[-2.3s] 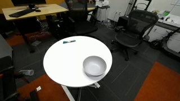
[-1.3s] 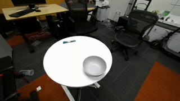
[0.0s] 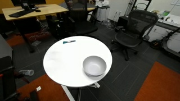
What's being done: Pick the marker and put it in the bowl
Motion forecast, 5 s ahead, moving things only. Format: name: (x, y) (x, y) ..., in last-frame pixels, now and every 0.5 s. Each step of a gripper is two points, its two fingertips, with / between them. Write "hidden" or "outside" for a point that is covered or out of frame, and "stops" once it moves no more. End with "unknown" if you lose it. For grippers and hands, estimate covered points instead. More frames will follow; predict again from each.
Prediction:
gripper: (28, 10)/(25, 8) (33, 14)/(33, 11) (43, 18)/(43, 15) (52, 23)/(52, 19) (57, 27)/(57, 23) (61, 30)/(59, 27) (63, 34)/(61, 31) (65, 38)/(63, 34) (67, 40)/(65, 36) (69, 41)/(68, 37) (70, 42)/(69, 39)

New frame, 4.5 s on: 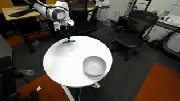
teal marker: (69, 42) (69, 41) (69, 41) (70, 40) (72, 38) (76, 40) (81, 45) (85, 53) (91, 56) (95, 57) (95, 63)
gripper: (69, 41)/(68, 37) (70, 42)/(69, 39) (70, 41)/(70, 40) (71, 41)/(71, 40) (74, 39)/(73, 38) (77, 39)/(77, 38) (83, 47)/(83, 45) (87, 55)/(88, 53) (92, 58)/(92, 57) (97, 59)/(98, 57) (98, 60)/(101, 56)

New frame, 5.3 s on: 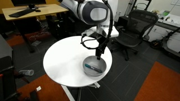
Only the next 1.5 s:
gripper: (99, 59)/(102, 54) (103, 52)/(107, 45) (104, 41)/(108, 33) (98, 33)/(102, 26)

